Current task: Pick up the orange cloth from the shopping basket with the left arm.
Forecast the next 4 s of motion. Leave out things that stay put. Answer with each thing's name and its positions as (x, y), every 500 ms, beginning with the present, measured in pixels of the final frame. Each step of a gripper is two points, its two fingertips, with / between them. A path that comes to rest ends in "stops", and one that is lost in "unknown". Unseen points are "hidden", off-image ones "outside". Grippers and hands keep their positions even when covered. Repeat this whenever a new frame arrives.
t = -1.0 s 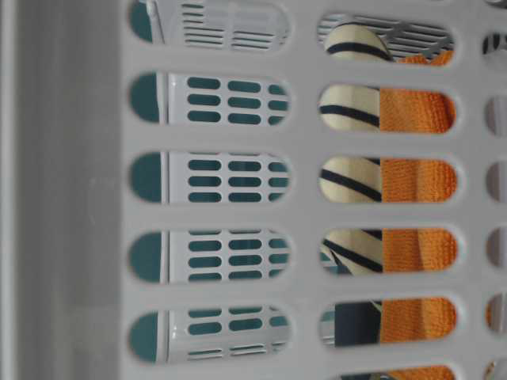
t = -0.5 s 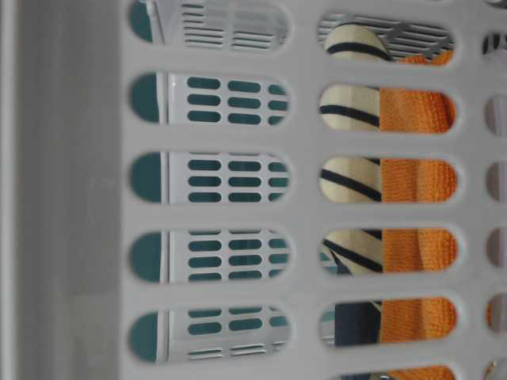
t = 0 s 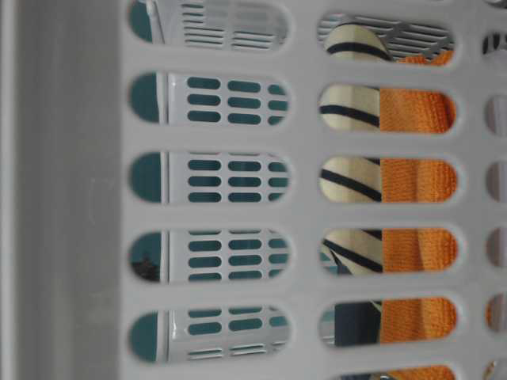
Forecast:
orange cloth: (429, 222) (429, 222) (429, 222) (425, 223) (271, 220) hidden hidden hidden hidden
robot gripper: outside outside (448, 207)/(409, 215) (470, 214)/(461, 211) (307, 222)/(301, 218) outside outside outside outside

